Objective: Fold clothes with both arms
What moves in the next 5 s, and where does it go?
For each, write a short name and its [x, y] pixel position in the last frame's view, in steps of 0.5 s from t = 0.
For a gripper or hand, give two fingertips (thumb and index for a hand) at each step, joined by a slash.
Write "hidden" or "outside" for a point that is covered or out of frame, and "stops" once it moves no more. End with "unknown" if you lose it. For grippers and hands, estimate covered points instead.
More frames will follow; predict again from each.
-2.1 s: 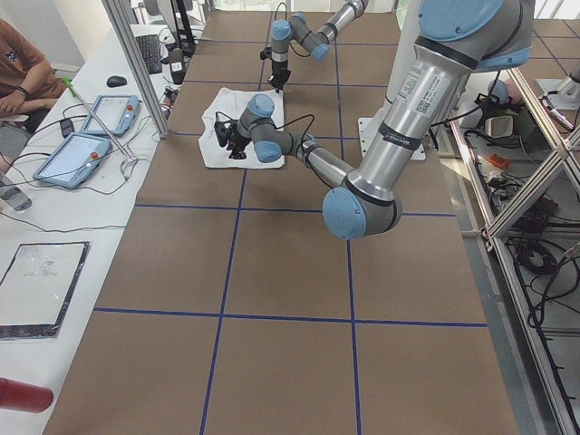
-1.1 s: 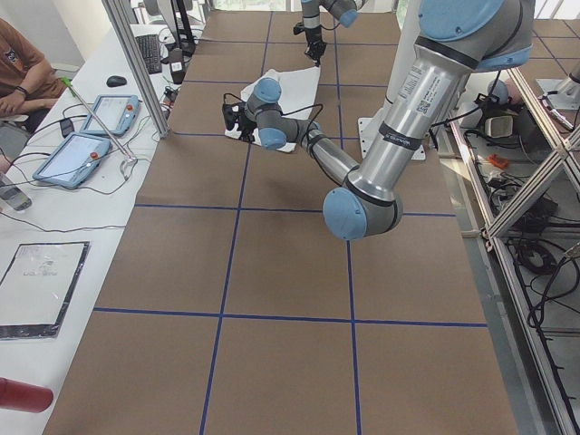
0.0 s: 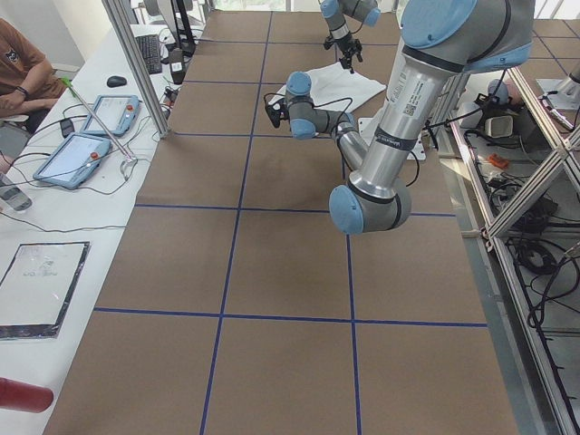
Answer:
white shirt: [327, 96] [327, 96] [327, 96] [327, 96] [327, 96] [326, 97] [321, 100] [317, 103] [299, 110] [280, 119] [267, 125]
hand on the left: [13, 106]/[18, 111] [27, 104]/[33, 108] [41, 102]/[47, 106] [52, 101]/[58, 104] stops
hand on the right: [3, 99]/[0, 106] outside outside outside outside [2, 22]/[0, 18] outside outside outside outside outside
robot's left gripper: [290, 129]/[285, 120] [321, 133]/[312, 121] [329, 132]/[320, 122] [323, 134]/[314, 124] [322, 135]/[315, 127] [320, 135]/[317, 131] [317, 132]/[317, 132] [294, 133]/[294, 133] [247, 139]/[246, 139] [211, 140]/[211, 139] [221, 135]/[220, 125]
robot's right gripper: [358, 71]/[365, 61] [299, 81]/[310, 74] [284, 77]/[296, 71] [284, 77]/[295, 71] [283, 76]/[295, 70] [283, 77]/[294, 71] [282, 77]/[294, 71] [282, 77]/[293, 71] [282, 76]/[293, 70] [282, 76]/[293, 71] [284, 82]/[295, 76]

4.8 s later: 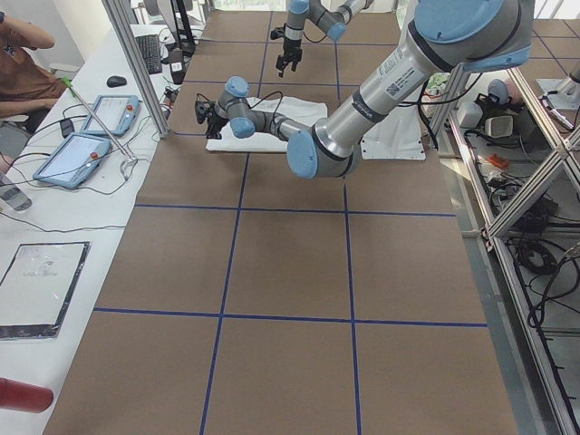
hand on the right: outside outside outside outside outside [38, 66]/[43, 73] [44, 68]/[48, 75] [50, 70]/[53, 76] stops
robot's left gripper: [210, 136]/[210, 134] [247, 127]/[245, 112] [258, 124]/[257, 108] [260, 124]/[258, 108] stops
robot's right gripper: [282, 77]/[294, 72] [296, 97]/[305, 89] [315, 107]/[312, 94] [321, 107]/[312, 93] [321, 111]/[312, 97] [322, 112]/[313, 98] [319, 105]/[310, 91] [322, 94]/[313, 81] [319, 101]/[313, 87] [309, 111]/[303, 97] [295, 108]/[290, 94]

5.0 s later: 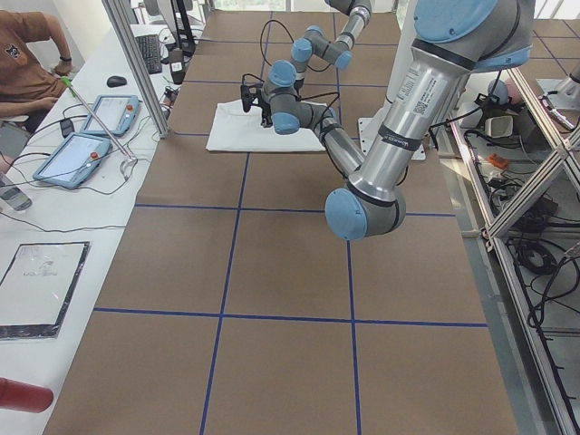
hand on the left: [53, 99]/[59, 102] [53, 99]/[59, 103] [53, 99]/[58, 103] [53, 100]/[58, 103] [53, 100]/[58, 103] [52, 100]/[57, 104] [48, 101]/[53, 107] [42, 102]/[48, 111] [46, 101]/[52, 108] [50, 100]/[56, 104] [52, 100]/[57, 103]
hand on the right: [53, 72]/[56, 77] [57, 73]/[61, 78] [60, 74]/[67, 79] [65, 73]/[73, 77] [76, 66]/[84, 68] [94, 38]/[102, 38] [104, 24]/[112, 23] [103, 30]/[112, 28] [90, 47]/[98, 46] [77, 63]/[85, 63] [72, 69]/[81, 70]
robot's right gripper: [296, 109]/[290, 95] [297, 94]/[293, 81] [299, 96]/[303, 85] [302, 101]/[314, 95] [307, 103]/[320, 98] [313, 106]/[326, 101] [315, 106]/[327, 102] [316, 106]/[327, 103] [319, 106]/[326, 104] [323, 105]/[323, 105] [323, 105]/[325, 104]

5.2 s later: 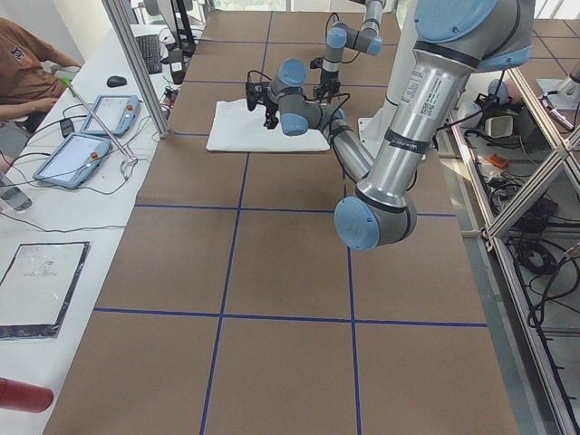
white shirt: [267, 127] [267, 127] [267, 127] [268, 126] [270, 126] [274, 124] [282, 122] stops
robot's left gripper: [266, 125]/[263, 102] [265, 124]/[262, 101] [265, 123]/[262, 100] [265, 123]/[262, 100] [268, 125]/[265, 102] [299, 136]/[294, 114] [333, 145]/[325, 126] [344, 148]/[336, 132] [345, 150]/[337, 135] [344, 151]/[337, 139] [343, 150]/[338, 140]
robot's right gripper: [321, 106]/[328, 103] [317, 106]/[331, 101] [318, 107]/[327, 104] [321, 107]/[323, 106] [323, 104]/[324, 104] [331, 102]/[332, 101] [339, 100]/[340, 100] stops

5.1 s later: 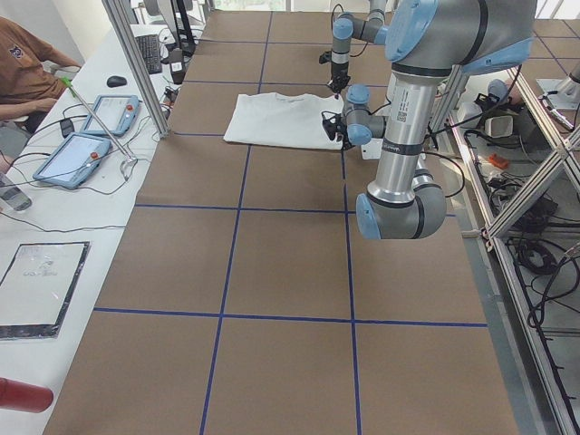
white shirt: [285, 121] [285, 121] [285, 120] [285, 118] [278, 119] [272, 120] [263, 119] stops
hand on the left: [52, 100]/[57, 103] [52, 100]/[57, 103] [52, 100]/[57, 103] [52, 100]/[57, 103] [52, 98]/[57, 102] [52, 97]/[58, 101] [52, 96]/[58, 100] [40, 83]/[46, 84] [23, 64]/[29, 61] [14, 54]/[20, 49] outside
robot's left gripper: [343, 150]/[339, 141] [342, 146]/[342, 145] [345, 124]/[344, 124] [340, 106]/[340, 105] [303, 105]/[303, 105] [272, 116]/[272, 115] [253, 127]/[253, 127] [234, 137]/[232, 130] [234, 151]/[233, 137] [240, 178]/[244, 162] [240, 237]/[252, 217]
robot's right gripper: [338, 98]/[338, 98] [338, 98]/[339, 98] [338, 95]/[338, 95] [331, 81]/[332, 81] [302, 77]/[303, 76] [274, 83]/[275, 83] [254, 92]/[255, 91] [239, 86]/[246, 83] [234, 76]/[246, 68] [257, 47]/[263, 39] [275, 23]/[276, 15]

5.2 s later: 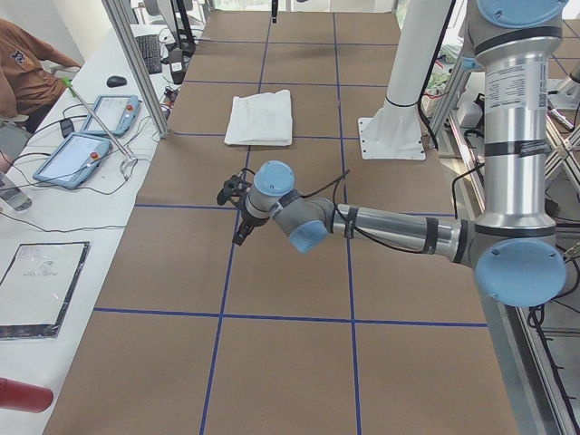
robot's left gripper: [247, 267]/[263, 241] [251, 282]/[267, 254] [247, 302]/[262, 273] [249, 293]/[261, 262] [249, 286]/[261, 256] [247, 286]/[259, 256] [248, 288]/[259, 258] [246, 286]/[259, 256] stops

